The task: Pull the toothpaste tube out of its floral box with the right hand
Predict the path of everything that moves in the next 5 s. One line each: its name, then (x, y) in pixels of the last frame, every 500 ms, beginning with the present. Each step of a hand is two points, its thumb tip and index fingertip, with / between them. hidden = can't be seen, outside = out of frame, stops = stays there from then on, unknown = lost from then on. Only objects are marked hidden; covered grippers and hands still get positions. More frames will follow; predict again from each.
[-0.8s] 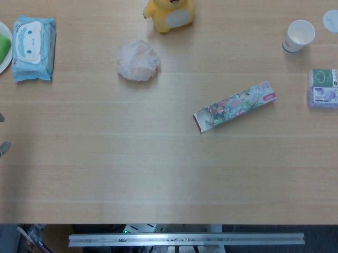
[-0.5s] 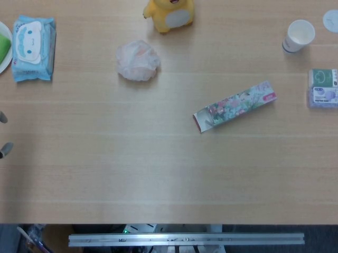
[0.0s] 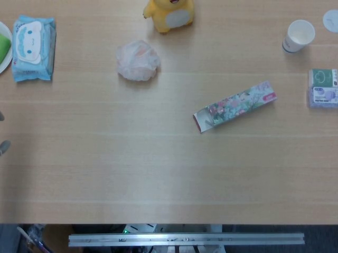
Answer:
floral toothpaste box: (236, 106) (236, 106) (236, 106) (236, 106) (236, 106) (236, 106) (236, 106) (240, 110) (247, 110) (268, 104) (289, 106)
left robot hand: (8, 142)/(3, 119) (4, 147)/(1, 123) (2, 151)/(0, 126) (2, 152)/(0, 128) outside outside outside outside outside outside outside
right robot hand: outside outside (307, 119)/(297, 83) (280, 116)/(264, 83) (262, 116)/(245, 87) (250, 115)/(233, 86) (247, 117)/(232, 90) (249, 120)/(237, 97) (257, 119)/(244, 96) (280, 115)/(267, 90) (303, 116)/(290, 91)

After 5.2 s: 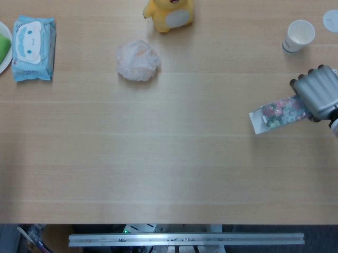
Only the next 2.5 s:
floral toothpaste box: (295, 109) (308, 114) (300, 111) (274, 107) (268, 106) (268, 106)
left robot hand: outside outside outside outside (2, 149)/(0, 127) (11, 146)/(4, 125)
right robot hand: (311, 118)/(297, 94) (319, 122)/(307, 102) (313, 122)/(298, 94) (293, 123)/(270, 74) (299, 121)/(283, 63) (328, 138)/(328, 82)

